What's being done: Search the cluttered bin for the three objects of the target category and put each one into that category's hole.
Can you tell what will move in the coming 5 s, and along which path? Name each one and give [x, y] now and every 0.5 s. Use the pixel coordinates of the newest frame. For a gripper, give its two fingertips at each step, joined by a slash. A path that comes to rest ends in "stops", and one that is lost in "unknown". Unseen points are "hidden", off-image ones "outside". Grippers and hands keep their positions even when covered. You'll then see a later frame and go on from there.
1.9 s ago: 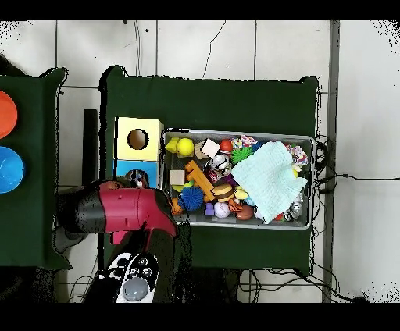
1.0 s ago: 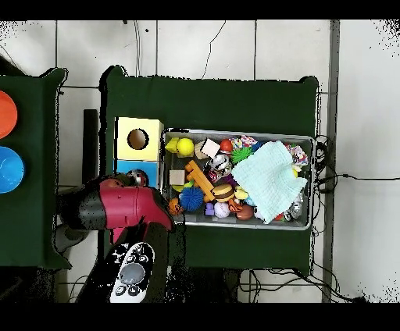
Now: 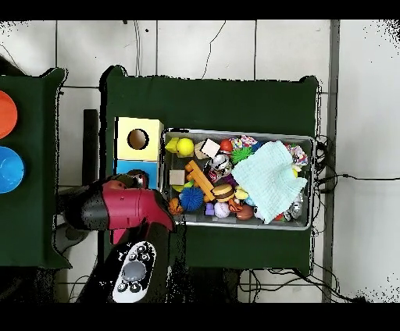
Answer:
gripper: [134, 174]/[146, 173] [134, 174]/[147, 174] [135, 180]/[149, 180] [141, 182]/[156, 183] [168, 176]/[182, 178] [211, 170]/[225, 174] [235, 178]/[249, 182] [237, 182]/[251, 185] [241, 183]/[254, 185] [251, 184]/[264, 186] [247, 189]/[260, 190]

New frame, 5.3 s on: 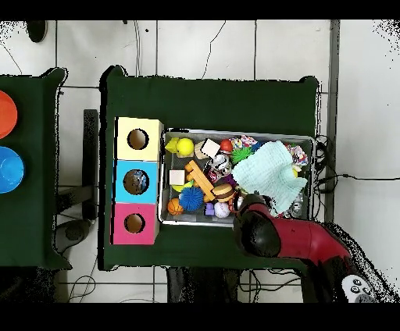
mint green cloth: [269, 180] [269, 180] [269, 180] [269, 180] [269, 180] [269, 180] [269, 180] [268, 179] [267, 178] [266, 175] [264, 171]
gripper: [244, 190]/[257, 191] [247, 184]/[260, 185] [249, 177]/[263, 177] [254, 167]/[269, 168] [266, 175]/[280, 177] [266, 183]/[279, 185] [278, 181]/[291, 183] [278, 165]/[291, 165] [276, 161]/[288, 161] [276, 156]/[286, 157] [275, 150]/[275, 150]

